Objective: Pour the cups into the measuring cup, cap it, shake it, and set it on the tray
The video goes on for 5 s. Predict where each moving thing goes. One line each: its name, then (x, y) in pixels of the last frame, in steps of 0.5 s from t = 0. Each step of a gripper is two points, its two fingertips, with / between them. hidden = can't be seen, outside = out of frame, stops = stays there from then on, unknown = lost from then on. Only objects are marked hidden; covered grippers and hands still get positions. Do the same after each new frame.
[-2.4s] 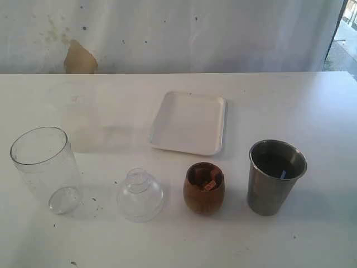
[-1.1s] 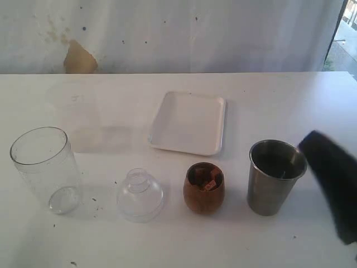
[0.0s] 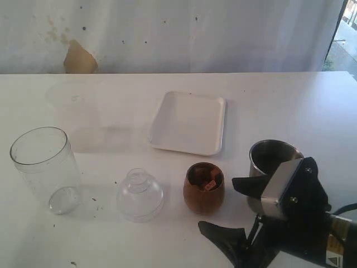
brown wooden cup: (204, 189) (204, 189) (204, 189) (203, 189) (199, 188) (195, 187) (190, 186) (185, 185) (184, 184) (183, 182) (182, 162)
stainless steel cup: (274, 176) (273, 175) (273, 173) (273, 171) (271, 168) (270, 165) (270, 161) (269, 157) stops
brown blocks and gold coins: (207, 181) (207, 181) (207, 181) (206, 181) (202, 180) (198, 180) (194, 178) (189, 177) (189, 177) (187, 175) hidden
robot's right gripper: (200, 226)/(230, 185) (199, 223)/(229, 187) (200, 225)/(230, 191) (198, 224)/(228, 192) (191, 226)/(219, 194) (184, 216)/(212, 185) (175, 201)/(200, 169) (167, 199)/(191, 169) (163, 196)/(187, 167) (162, 197)/(185, 168) (162, 189)/(183, 163)

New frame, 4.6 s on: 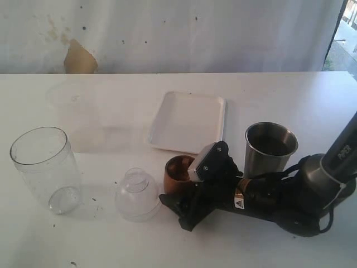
brown wooden cup: (183, 181) (182, 157) (117, 111) (83, 97) (74, 102) (68, 103) (61, 97) (54, 90) (46, 89) (33, 91) (33, 94)
brown blocks and gold coins: (186, 174) hidden hidden hidden hidden hidden hidden hidden hidden hidden (31, 107)
robot's right gripper: (162, 197)/(185, 169) (161, 175)/(184, 150) (107, 118)/(138, 93) (62, 119)/(92, 90) (63, 115)/(84, 78) (67, 126)/(75, 84) (61, 110)/(61, 67) (68, 107)/(54, 65) (66, 104)/(45, 64) (54, 109)/(30, 68) (56, 106)/(26, 70)

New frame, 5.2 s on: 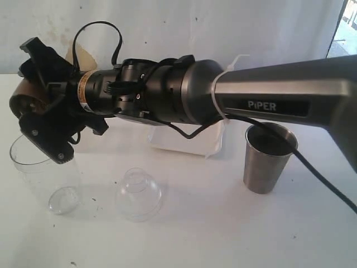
brown wooden cup: (33, 94) (37, 112) (37, 114) (33, 110) (26, 100) (24, 109) (26, 110) (27, 110) (15, 85) hidden hidden
brown blocks and gold coins: (31, 107) (39, 124) (42, 127) (39, 123) (33, 113) (32, 122) (49, 176) (59, 193) stops
robot's right gripper: (56, 106)/(24, 70) (61, 118)/(27, 88) (60, 114)/(22, 90) (57, 109)/(18, 84) (50, 101)/(13, 72) (46, 107)/(6, 82) (48, 104)/(5, 85) (48, 104)/(5, 86) (42, 105)/(4, 77) outside (44, 36)/outside

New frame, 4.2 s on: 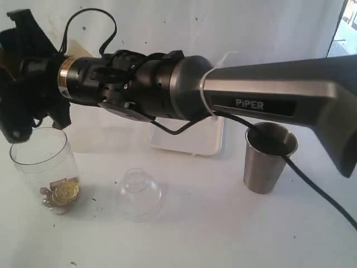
brown wooden cup: (8, 70) hidden hidden hidden (287, 66) (272, 96) (262, 106) (256, 110) stops
robot's right gripper: (16, 89)/outside outside/(2, 7) (127, 20)/outside (277, 10)/(318, 5) (273, 68)/(298, 63) (256, 104)/(276, 93) (239, 120)/(256, 107) (237, 123)/(255, 109) (236, 122)/(259, 104) (239, 87)/(266, 67) (237, 35)/(261, 7)

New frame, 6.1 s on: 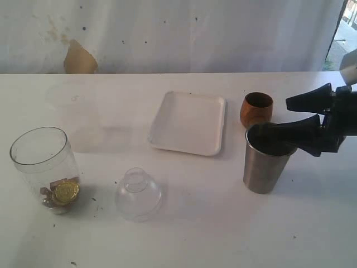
robot's right gripper: (267, 132)/(283, 105) (267, 123)/(288, 102) (267, 153)/(282, 118) (274, 163)/(294, 128) (274, 172)/(294, 138) (268, 184)/(285, 149) (255, 178)/(271, 144) (245, 178)/(262, 145) (241, 169)/(259, 138) stops

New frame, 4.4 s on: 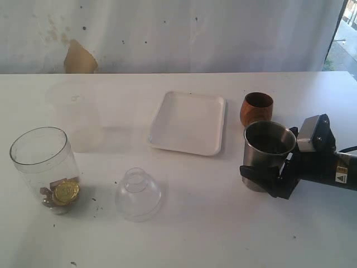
stainless steel cup: (267, 155) (267, 155) (266, 157) (265, 157) (263, 155) (246, 138) (193, 110) (118, 100) (85, 95) (82, 88) (77, 84)
robot's right gripper: (240, 169)/(259, 138) (240, 169)/(259, 138) (242, 168)/(254, 145) (242, 171)/(253, 147) (241, 171)/(252, 146) (232, 148)/(246, 122) (180, 118)/(193, 92) (87, 116)/(105, 87) (70, 110)/(90, 80) (73, 112)/(90, 79) (63, 106)/(80, 73)

